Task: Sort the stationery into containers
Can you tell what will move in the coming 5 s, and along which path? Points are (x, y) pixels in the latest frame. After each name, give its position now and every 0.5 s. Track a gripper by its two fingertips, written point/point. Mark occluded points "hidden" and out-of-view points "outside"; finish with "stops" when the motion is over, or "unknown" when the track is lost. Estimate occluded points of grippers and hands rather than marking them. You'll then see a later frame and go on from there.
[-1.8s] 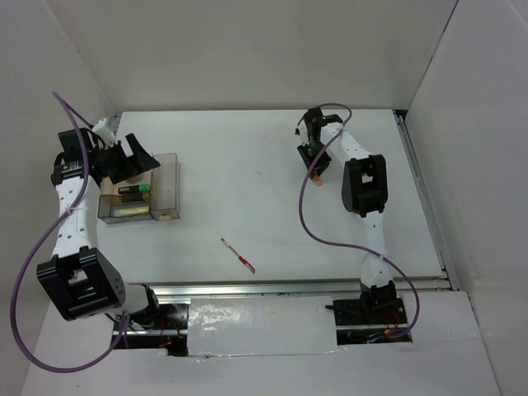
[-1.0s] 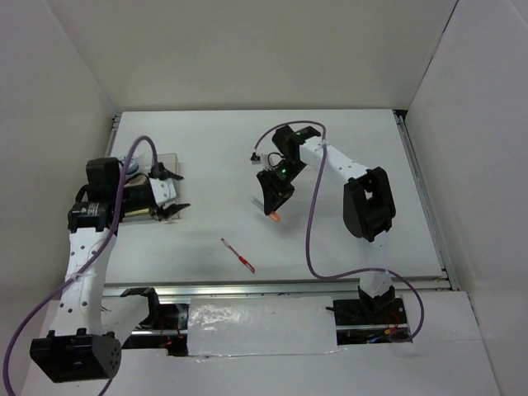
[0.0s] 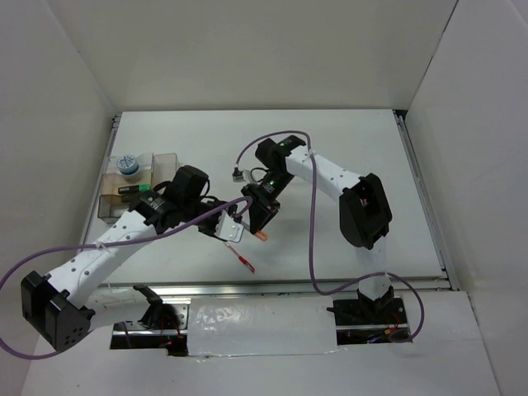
orange-capped highlighter: (252, 230) (249, 231) (237, 227) (185, 210) (118, 194) (123, 197) (126, 207) stops
robot's left gripper: (238, 217)/(233, 231) (242, 222)/(238, 232) (242, 229)/(240, 233) (166, 201)/(167, 205) (106, 201)/(107, 205) (119, 194)/(119, 198) (124, 196)/(123, 211) (126, 163)/(126, 176) (229, 224)/(222, 239) (244, 248)/(238, 256) (240, 251)/(233, 258)
robot's right gripper: (252, 233)/(255, 233) (248, 237)/(251, 236) (247, 236)/(250, 235) (284, 192)/(291, 194) (287, 198)/(294, 200) (285, 201)/(292, 203) (283, 205)/(291, 206) (282, 208)/(290, 208) (309, 198)/(318, 200) (315, 197)/(325, 198) (315, 198)/(324, 200)

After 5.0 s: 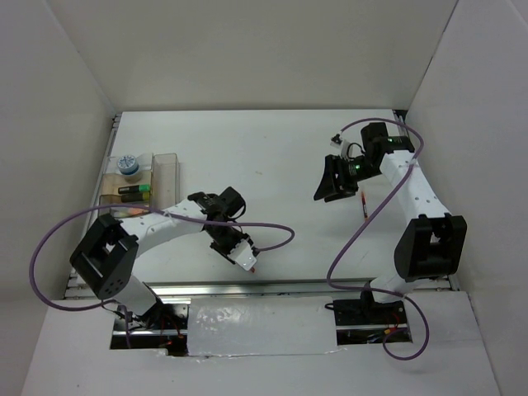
red pen: (238, 256) (238, 256) (240, 254) (235, 218) (165, 163) (157, 173) (162, 183) (161, 189) stops
robot's left gripper: (240, 251)/(233, 258) (237, 251)/(231, 257) (238, 252)/(237, 253) (231, 226)/(231, 227) (163, 160)/(164, 160) (157, 175)/(158, 175) (160, 182)/(161, 182) (157, 182)/(168, 180) (172, 141)/(185, 143) (177, 151)/(190, 153) (179, 156)/(191, 159)
robot's right gripper: (315, 198)/(325, 199) (313, 199)/(323, 201) (313, 200)/(323, 202) (313, 200)/(323, 202) (312, 201)/(322, 202) (313, 201)/(323, 203) (317, 201)/(329, 202) (333, 197)/(348, 199) (355, 202)/(368, 205) (365, 206)/(375, 208) (365, 209)/(372, 210)

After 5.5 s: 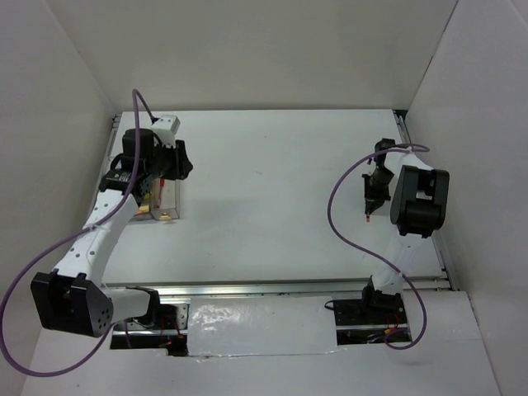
thin orange pen: (366, 205) (308, 192) (251, 183) (246, 183) (242, 180) (238, 181) (236, 181) (205, 173) (148, 170) (159, 176) (158, 187)
robot's left gripper: (180, 164)/(192, 165) (203, 180)/(212, 178) (229, 181)/(236, 179) (233, 176)/(236, 175) (236, 178)/(238, 178) (237, 180)/(238, 180) (237, 180)/(238, 180) (206, 173)/(207, 173) (146, 170)/(148, 169) (159, 174)/(161, 174) (159, 175)/(178, 175)
robot's right gripper: (367, 213)/(368, 213) (293, 183)/(294, 183) (255, 196)/(255, 195) (251, 197)/(251, 197) (245, 192)/(245, 192) (242, 194)/(242, 194) (238, 195)/(239, 195) (250, 185)/(256, 185) (296, 174)/(308, 174) (306, 175)/(318, 175) (308, 176)/(320, 176)

